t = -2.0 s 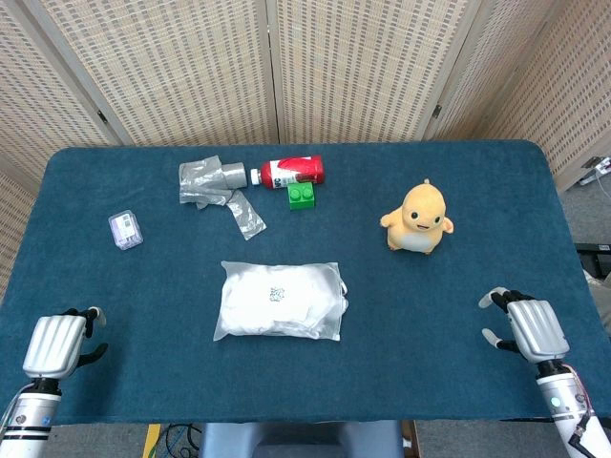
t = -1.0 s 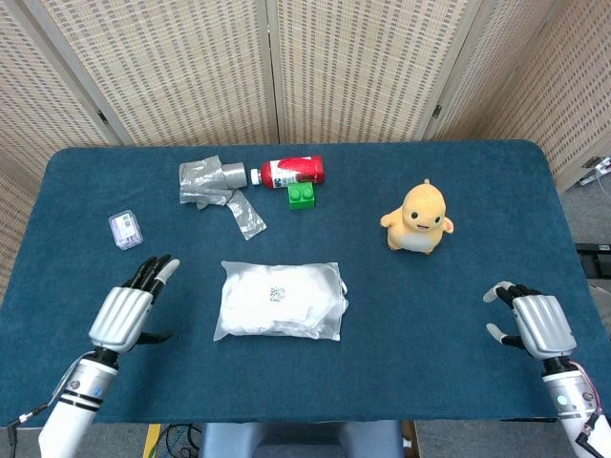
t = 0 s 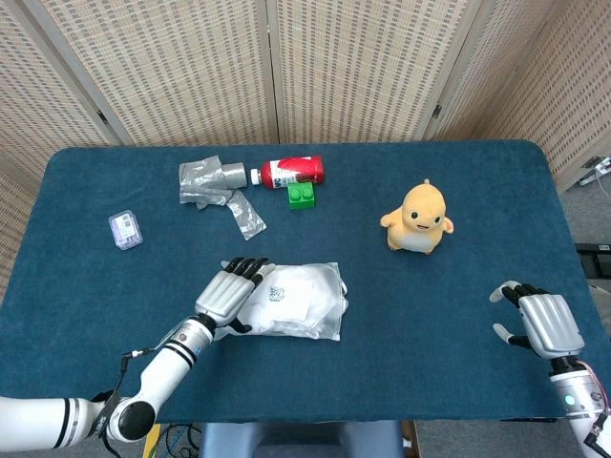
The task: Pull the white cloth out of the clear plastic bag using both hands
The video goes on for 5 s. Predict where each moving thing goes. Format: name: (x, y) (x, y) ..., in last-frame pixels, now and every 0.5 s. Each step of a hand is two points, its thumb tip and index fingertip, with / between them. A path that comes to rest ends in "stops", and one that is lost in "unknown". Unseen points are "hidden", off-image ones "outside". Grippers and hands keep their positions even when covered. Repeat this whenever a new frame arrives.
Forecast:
clear plastic bag: (280, 301) (280, 301) (281, 302) (283, 300) (285, 298) (287, 293) (294, 293) (299, 295) (301, 297) stops
white cloth: (283, 301) (283, 301) (284, 302) (286, 300) (288, 298) (290, 292) (298, 291) (303, 293) (305, 295) stops
left robot hand: (250, 328)/(274, 266) (254, 328)/(275, 272) (254, 329)/(281, 274) (258, 322)/(283, 276) (263, 315)/(280, 282) (268, 314)/(284, 280) (274, 315)/(289, 280) (277, 319)/(291, 282) (278, 322)/(293, 284) (282, 322)/(297, 283) (283, 322)/(298, 283)
right robot hand: (495, 325)/(492, 300) (493, 327)/(489, 302) (488, 329)/(485, 303) (484, 327)/(480, 302) (479, 324)/(475, 300) (466, 313)/(463, 287) (441, 298)/(438, 272) (417, 287)/(413, 261) (395, 282)/(390, 256) (374, 283)/(368, 257) (367, 291)/(359, 256)

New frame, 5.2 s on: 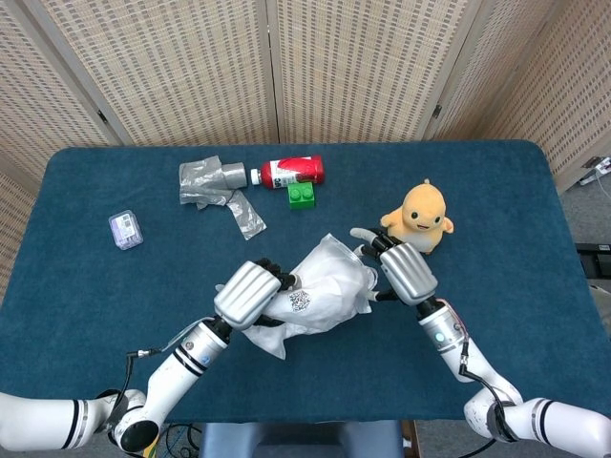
clear plastic bag: (305, 297) (299, 297) (296, 297) (293, 293) (288, 288) (291, 286) (298, 283) (303, 280) stops
white cloth: (309, 295) (304, 295) (301, 295) (298, 291) (293, 285) (294, 283) (302, 281) (309, 277) stops
left robot hand: (284, 323)/(299, 283) (283, 323)/(298, 283) (281, 322)/(296, 283) (274, 318)/(286, 281) (262, 318)/(275, 276) (252, 326)/(273, 275) (247, 335)/(270, 290) (254, 346)/(271, 315) (266, 350)/(286, 320) (271, 346)/(290, 318) (275, 340)/(290, 317)
right robot hand: (364, 294)/(355, 256) (350, 297)/(340, 255) (344, 295)/(335, 255) (340, 288)/(331, 250) (331, 282)/(319, 245) (328, 278)/(315, 243) (340, 273)/(329, 243) (348, 270)/(337, 240) stops

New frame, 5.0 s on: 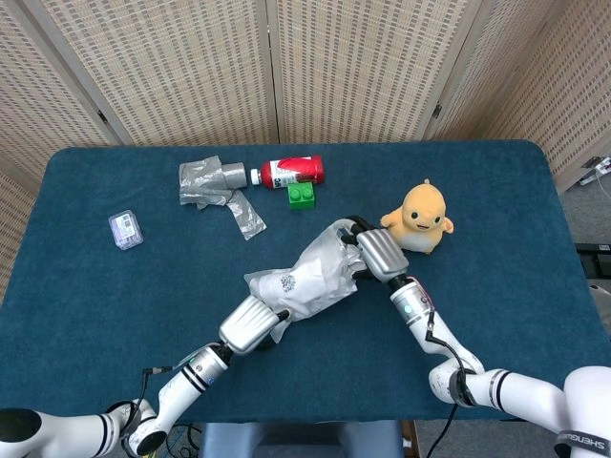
clear plastic bag: (305, 279) (305, 279) (305, 280) (305, 276) (276, 274) (245, 273) (228, 273) (215, 270) (210, 266) (214, 260) (220, 253)
white cloth: (309, 277) (309, 277) (310, 277) (316, 273) (326, 265) (335, 258) (336, 260) (335, 261) (332, 264) (335, 269) (339, 274)
left robot hand: (275, 340)/(290, 317) (276, 335)/(290, 316) (275, 331)/(287, 316) (258, 322)/(269, 307) (222, 310)/(230, 294) (188, 300)/(193, 283) (171, 296)/(175, 279) (158, 290)/(160, 273) (155, 288)/(157, 271) (161, 290)/(166, 255) (168, 293)/(179, 235)
right robot hand: (349, 271)/(340, 240) (349, 271)/(340, 242) (351, 271)/(342, 243) (364, 261)/(356, 233) (371, 251)/(366, 223) (375, 246)/(370, 216) (377, 247)/(371, 216) (380, 248)/(374, 216) (379, 254)/(371, 222) (378, 263)/(366, 214) (376, 273)/(360, 202)

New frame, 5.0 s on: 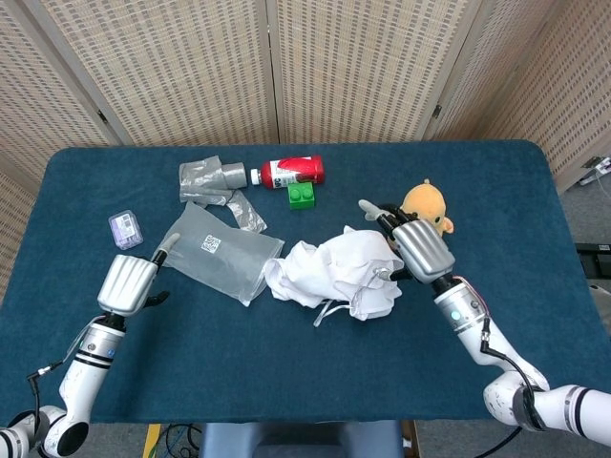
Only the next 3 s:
left robot hand: (168, 293)/(179, 235) (174, 296)/(185, 239) (178, 298)/(189, 241) (176, 297)/(186, 243) (162, 301)/(171, 250) (137, 314)/(146, 264) (121, 325)/(129, 275)
right robot hand: (376, 273)/(360, 202) (391, 304)/(367, 237) (398, 307)/(377, 244) (409, 297)/(396, 237) (434, 297)/(431, 239) (464, 313)/(466, 255) (474, 320)/(478, 261)

